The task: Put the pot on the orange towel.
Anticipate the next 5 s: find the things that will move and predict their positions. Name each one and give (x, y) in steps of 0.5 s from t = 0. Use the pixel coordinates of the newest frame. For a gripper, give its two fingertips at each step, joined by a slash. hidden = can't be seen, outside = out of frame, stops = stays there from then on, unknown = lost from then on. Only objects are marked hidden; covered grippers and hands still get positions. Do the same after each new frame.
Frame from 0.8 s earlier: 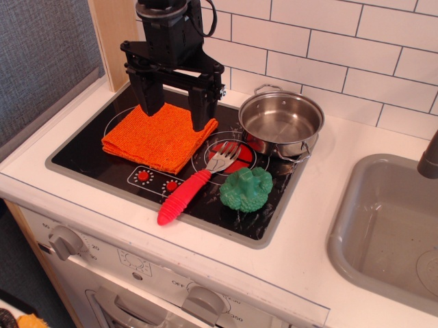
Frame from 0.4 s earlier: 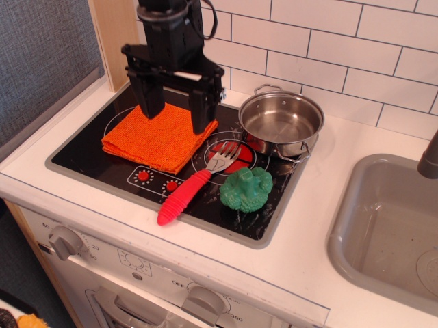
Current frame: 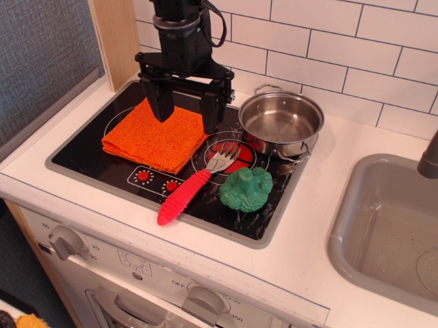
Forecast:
small steel pot: (281, 123) (281, 123) (281, 123) (288, 126) (306, 109) (276, 94) (205, 102) (149, 111) (152, 123) (154, 128) (154, 128)
black robot gripper: (164, 120)/(209, 133) (191, 114)/(237, 124) (221, 118)/(262, 125) (242, 128)/(265, 132) (259, 111)/(269, 112) (228, 98)/(237, 97) (160, 109)/(170, 108) (105, 116)/(118, 115) (100, 106)/(130, 106) (103, 88)/(141, 95) (113, 81)/(151, 96)

